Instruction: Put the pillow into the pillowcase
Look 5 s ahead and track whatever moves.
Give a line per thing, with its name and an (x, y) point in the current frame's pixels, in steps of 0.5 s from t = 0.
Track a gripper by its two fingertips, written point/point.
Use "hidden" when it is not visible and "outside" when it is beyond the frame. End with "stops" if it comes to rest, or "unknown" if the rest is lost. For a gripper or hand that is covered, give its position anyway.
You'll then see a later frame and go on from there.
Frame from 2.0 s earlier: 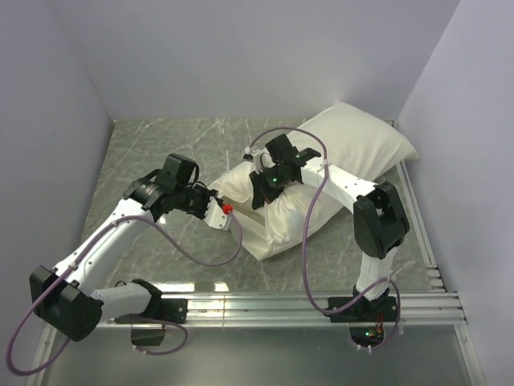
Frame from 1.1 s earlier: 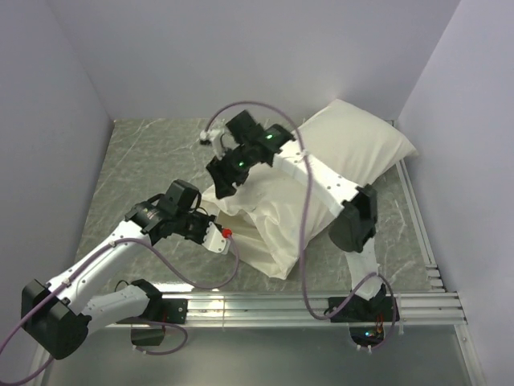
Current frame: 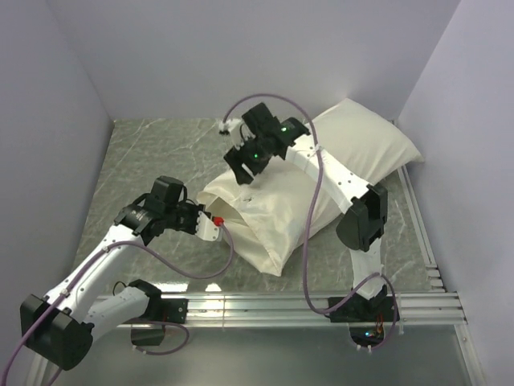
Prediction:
robot's left gripper: (205, 215)/(205, 215) (209, 207)/(209, 207) (235, 189)/(235, 189) (231, 199)/(232, 203) (187, 184)/(198, 204) (177, 186)/(191, 201) (183, 194)/(197, 202) (178, 203)/(194, 202) (189, 218)/(199, 210) stops
robot's right gripper: (238, 184)/(249, 170) (248, 205)/(250, 203) (234, 200)/(236, 197) (266, 196)/(272, 190) (253, 248)/(257, 230) (260, 236)/(260, 236) (250, 218)/(258, 196) (237, 225)/(241, 214) (229, 207)/(231, 202) (229, 225)/(234, 208) (232, 212)/(232, 212)

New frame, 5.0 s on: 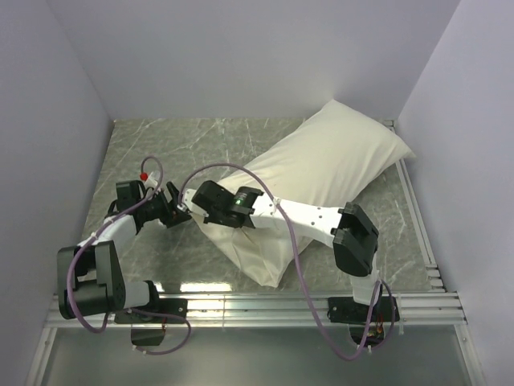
pillow in cream pillowcase: (307, 187) (304, 189) (312, 177) (309, 176) (309, 174) (308, 173) (301, 160) (303, 157) (300, 178) (293, 170) (289, 154)
robot's left gripper: (191, 217)/(200, 207) (220, 214)/(224, 207) (214, 155)/(219, 145) (152, 135)/(168, 130) (243, 217)/(249, 248) (238, 214)/(240, 240) (209, 182)/(217, 206) (220, 179)/(220, 179) (198, 136)/(198, 136) (207, 116)/(207, 116) (171, 79)/(195, 93)
robot's right gripper: (230, 212)/(230, 212) (215, 222)/(215, 222) (211, 187)/(211, 187) (247, 164)/(261, 149) (348, 217)/(359, 198) (353, 216)/(357, 197) (350, 202)/(354, 184) (357, 175)/(357, 175) (376, 138)/(376, 138) (353, 127)/(353, 127) (361, 83)/(382, 71)

